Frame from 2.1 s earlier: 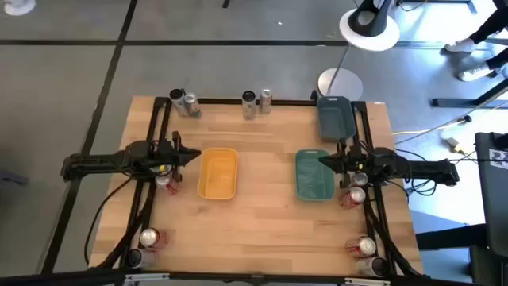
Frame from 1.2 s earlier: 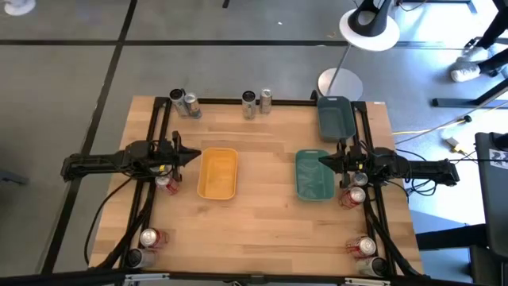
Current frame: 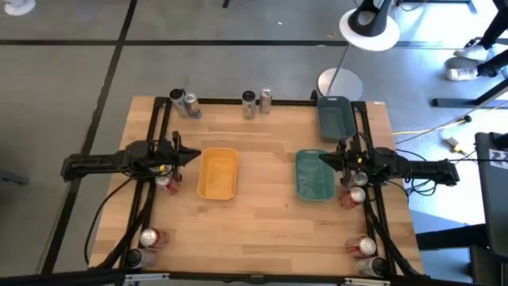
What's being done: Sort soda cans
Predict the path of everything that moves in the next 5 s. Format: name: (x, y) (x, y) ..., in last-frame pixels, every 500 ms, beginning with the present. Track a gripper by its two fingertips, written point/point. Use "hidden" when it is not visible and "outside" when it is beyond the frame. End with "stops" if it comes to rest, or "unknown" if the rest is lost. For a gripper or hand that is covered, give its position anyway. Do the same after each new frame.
robot's left gripper: (201, 153)/(201, 153) (200, 150)/(200, 150) (198, 143)/(198, 143) stops
robot's right gripper: (319, 156)/(319, 156) (329, 138)/(329, 137) (326, 122)/(327, 122) (312, 104)/(313, 103) (281, 88)/(282, 87) (264, 88)/(270, 82) (260, 93)/(271, 81) (258, 95)/(268, 85) stops

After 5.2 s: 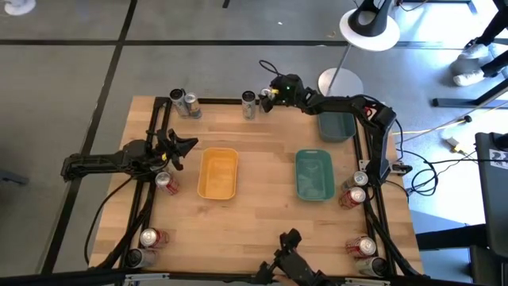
slim silver and blue can: (266, 100) (269, 97) (290, 92) (317, 93) (313, 115) (310, 138) (307, 156) (304, 156) (297, 155) (290, 151) (291, 149)
green plastic tray: (314, 175) (314, 175) (314, 175) (314, 175) (314, 175) (314, 175) (314, 175) (311, 173) (306, 170) (301, 166) (300, 165)
robot's right gripper: (259, 95)/(270, 86) (262, 94)/(269, 88) (284, 80)/(292, 73) (318, 82)/(328, 78) (317, 91)/(327, 87) (307, 133)/(314, 125) (303, 152)/(310, 144) (302, 153)/(310, 146) (292, 150)/(300, 143) (283, 149)/(290, 141) (287, 146)/(299, 135)

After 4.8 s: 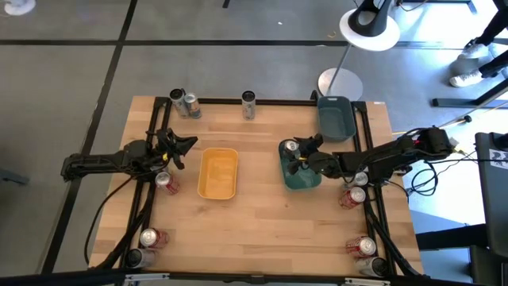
slim silver and blue can: (355, 181) (355, 181) (355, 181) (355, 181) (355, 181) (355, 181) (355, 181) (350, 178) (328, 165) (300, 154) (263, 148)
robot's left gripper: (197, 139)/(198, 139) (197, 139)/(198, 139) (197, 139)/(198, 139) (197, 139)/(197, 139) (197, 139)/(198, 139) (197, 139)/(198, 139) (197, 139)/(197, 139) (197, 138)/(197, 139) (196, 137)/(196, 138) (188, 122)/(190, 130) (215, 131)/(215, 133)
robot's right gripper: (284, 149)/(294, 138) (298, 141)/(310, 128) (317, 152)/(326, 138) (337, 176)/(346, 163) (347, 177)/(360, 166) (353, 183)/(365, 173) (353, 185)/(364, 175) (353, 182)/(360, 174) (346, 170)/(352, 162) (305, 156)/(307, 144) (270, 153)/(271, 139)

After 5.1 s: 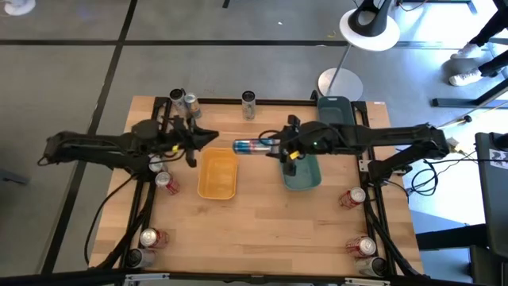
slim silver and blue can: (256, 147) (252, 147) (250, 147) (248, 148) (271, 150) (298, 151) (307, 153) stops
robot's left gripper: (220, 135)/(220, 135) (236, 149)/(236, 149) (242, 154)/(242, 154) (248, 159)/(248, 160) (243, 157)/(243, 157) (242, 156)/(242, 157) (242, 155)/(242, 156) (242, 155)/(242, 156) (242, 156)/(242, 156) (242, 157)/(242, 157) (242, 150)/(243, 155)
robot's right gripper: (266, 153)/(268, 139) (262, 153)/(264, 140) (258, 151)/(260, 137) (251, 154)/(252, 140) (276, 151)/(279, 138) (298, 161)/(303, 149) (305, 153)/(312, 144) (303, 151)/(311, 143) (302, 150)/(310, 143) (302, 149)/(313, 140) (304, 141)/(315, 129)

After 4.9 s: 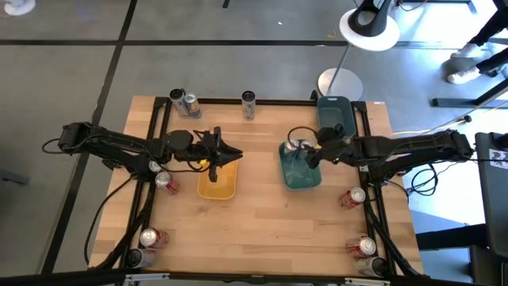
robot's left gripper: (243, 153)/(243, 156) (234, 144)/(237, 154) (226, 120)/(232, 132) (217, 99)/(226, 108) (200, 76)/(211, 84) (196, 85)/(205, 94) (190, 87)/(198, 98) (187, 91)/(195, 101) (187, 96)/(194, 106) (188, 99)/(193, 107) (194, 91)/(199, 100)

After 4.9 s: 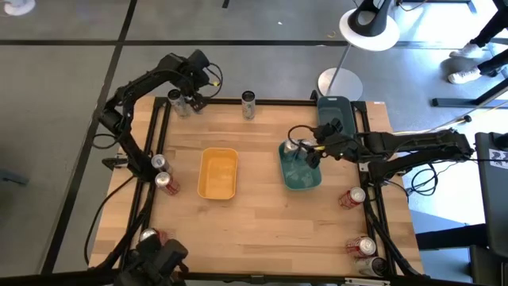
slim silver and blue can: (194, 102) (227, 115) (260, 127) (267, 134) (275, 142) (288, 152) (300, 164) (304, 167) (306, 168) stops
robot's left gripper: (191, 94)/(197, 102) (216, 94)/(221, 105) (251, 115)/(252, 128) (268, 126)/(268, 141) (280, 130)/(280, 145) (295, 144)/(295, 158) (308, 160)/(309, 172) (310, 159)/(311, 171) (310, 158)/(311, 173) (308, 153)/(309, 168) (289, 142)/(288, 158)
robot's right gripper: (301, 143)/(310, 130) (304, 141)/(312, 129) (298, 136)/(299, 134) (286, 140)/(287, 140) (289, 142)/(289, 142) (317, 127)/(317, 127) (315, 129)/(315, 129) (314, 129)/(314, 129) (309, 132)/(309, 132) stops

